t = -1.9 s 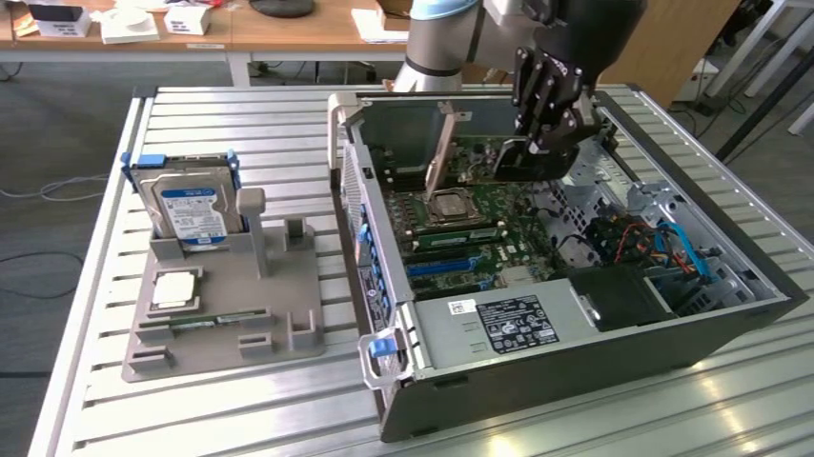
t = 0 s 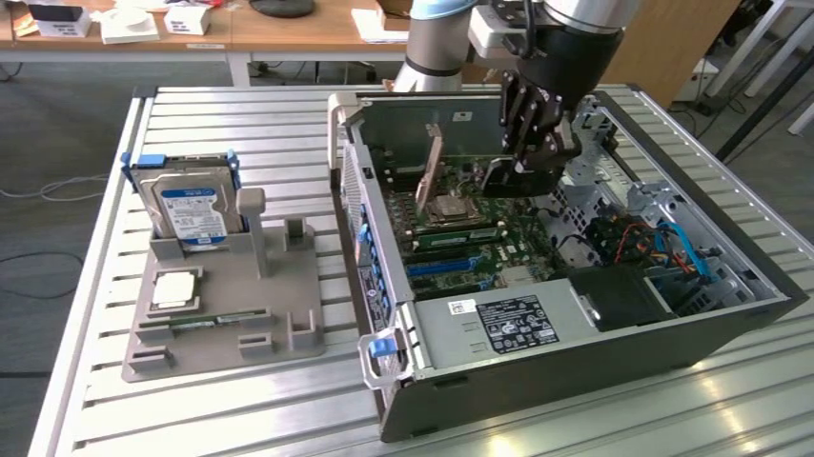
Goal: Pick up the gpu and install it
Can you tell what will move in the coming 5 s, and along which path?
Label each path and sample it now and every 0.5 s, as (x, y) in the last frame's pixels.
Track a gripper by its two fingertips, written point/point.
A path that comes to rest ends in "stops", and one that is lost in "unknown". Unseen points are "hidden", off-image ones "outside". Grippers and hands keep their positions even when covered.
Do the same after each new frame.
graphics card with metal bracket: (480, 176) (477, 179) (475, 182) (473, 185) (472, 189) (469, 193) (468, 196) (467, 199) (466, 201) stops
gripper: (505, 170)/(510, 181) (503, 173)/(508, 184) (501, 175)/(506, 186) (499, 178)/(504, 189) (497, 182)/(503, 193) (496, 186)/(501, 196) (494, 189)/(499, 200) (492, 193)/(497, 204) stops

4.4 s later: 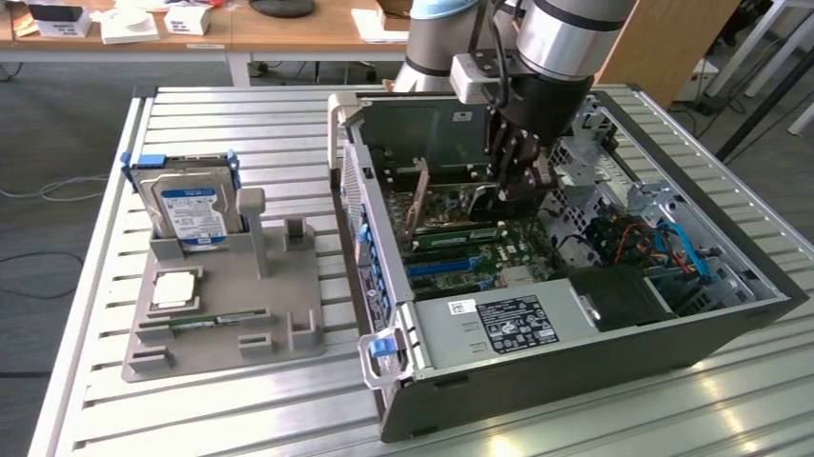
graphics card with metal bracket: (466, 203) (465, 205) (464, 208) (463, 210) (462, 213) (462, 215) (462, 217) stops
gripper: (490, 195)/(496, 206) (490, 196)/(495, 207) (489, 199)/(494, 210) (488, 202)/(493, 213) (487, 206)/(492, 217) (487, 207)/(492, 217) (488, 210)/(493, 221) stops

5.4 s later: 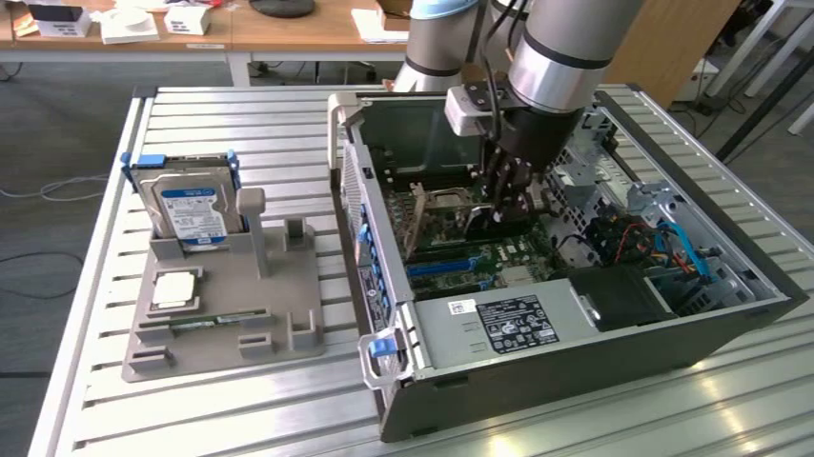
graphics card with metal bracket: (460, 223) (457, 226) (454, 228) (452, 231) (452, 232) (450, 233) (448, 234) (446, 235) stops
gripper: (486, 215)/(491, 226) (482, 217)/(487, 228) (479, 220)/(484, 231) (477, 223)/(482, 234) (477, 223)/(482, 234) (475, 224)/(479, 235) (472, 225)/(477, 236) stops

